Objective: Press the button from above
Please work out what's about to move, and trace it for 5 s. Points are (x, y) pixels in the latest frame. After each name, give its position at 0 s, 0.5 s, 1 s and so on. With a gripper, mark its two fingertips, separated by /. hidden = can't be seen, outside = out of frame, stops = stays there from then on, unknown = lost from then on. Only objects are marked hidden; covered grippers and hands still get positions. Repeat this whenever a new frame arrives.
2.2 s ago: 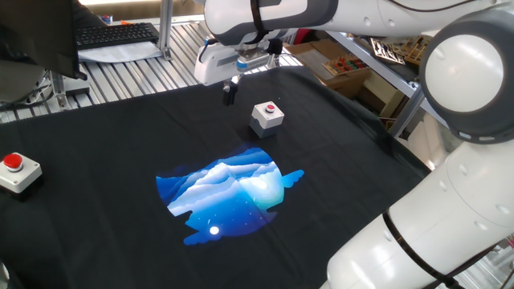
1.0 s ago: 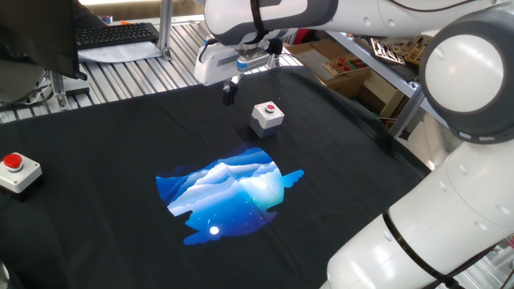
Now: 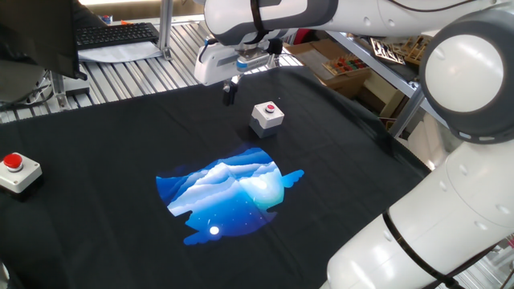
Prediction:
robot gripper: (227, 104)/(231, 103) (227, 104)/(231, 103) (227, 104)/(231, 103) (227, 104)/(231, 103) (227, 104)/(231, 103) (227, 104)/(231, 103) (227, 104)/(231, 103) (221, 106)/(235, 100) (216, 108)/(240, 98) stops

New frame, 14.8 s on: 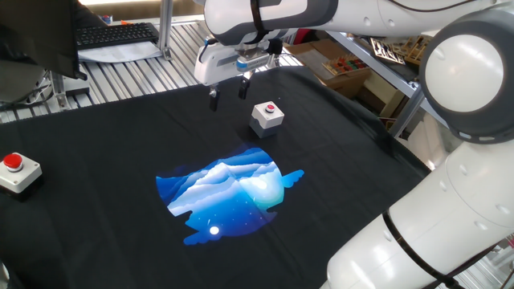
robot gripper: (214, 109)/(242, 98) (214, 109)/(242, 98) (208, 108)/(236, 96) (215, 105)/(242, 94) (223, 102)/(249, 92) (227, 101)/(253, 91) stops

